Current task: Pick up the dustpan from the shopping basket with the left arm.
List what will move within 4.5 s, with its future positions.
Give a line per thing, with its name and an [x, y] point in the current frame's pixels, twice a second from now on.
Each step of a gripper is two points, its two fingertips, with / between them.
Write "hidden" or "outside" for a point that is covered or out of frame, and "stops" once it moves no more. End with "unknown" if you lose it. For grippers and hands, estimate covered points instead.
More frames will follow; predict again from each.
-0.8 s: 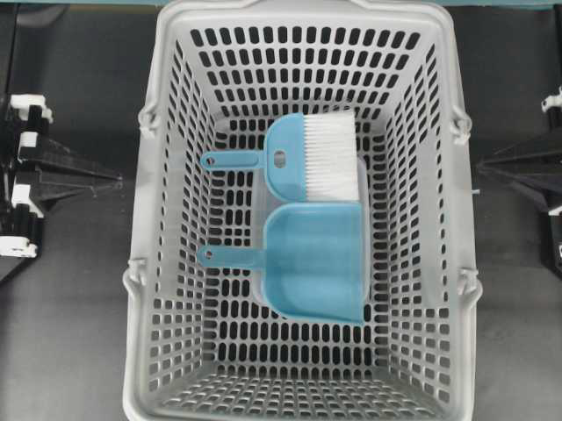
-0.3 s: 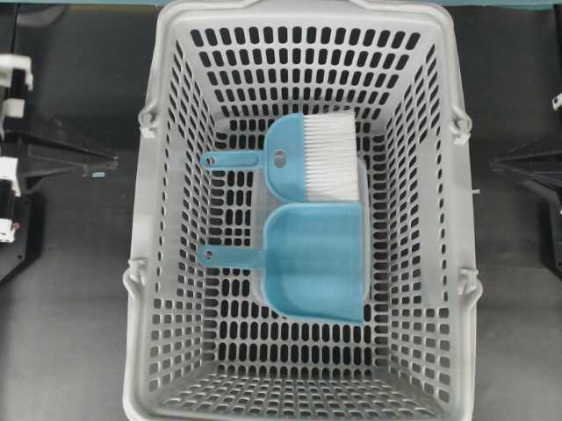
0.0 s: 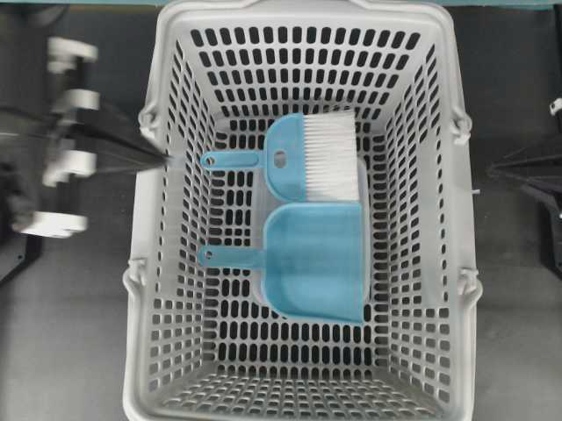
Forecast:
blue plastic dustpan: [295, 261] [295, 261] [295, 261] [295, 261] [294, 261] [307, 234] [320, 203] [316, 190] stops
robot's left gripper: [182, 152]/[182, 160] [256, 186]/[256, 194] [272, 197]/[266, 267] [261, 223]/[257, 287] [262, 239]/[259, 279] [268, 245]/[265, 271] [274, 185]/[274, 216] stops
robot's right gripper: [503, 185]/[502, 173] [500, 189]/[499, 177] [499, 194]/[498, 182] [497, 200]/[496, 188] [495, 202]/[494, 190] [500, 203]/[498, 191] [502, 202]/[501, 191] [505, 202]/[503, 191] [512, 201]/[510, 189] [513, 201]/[511, 189]

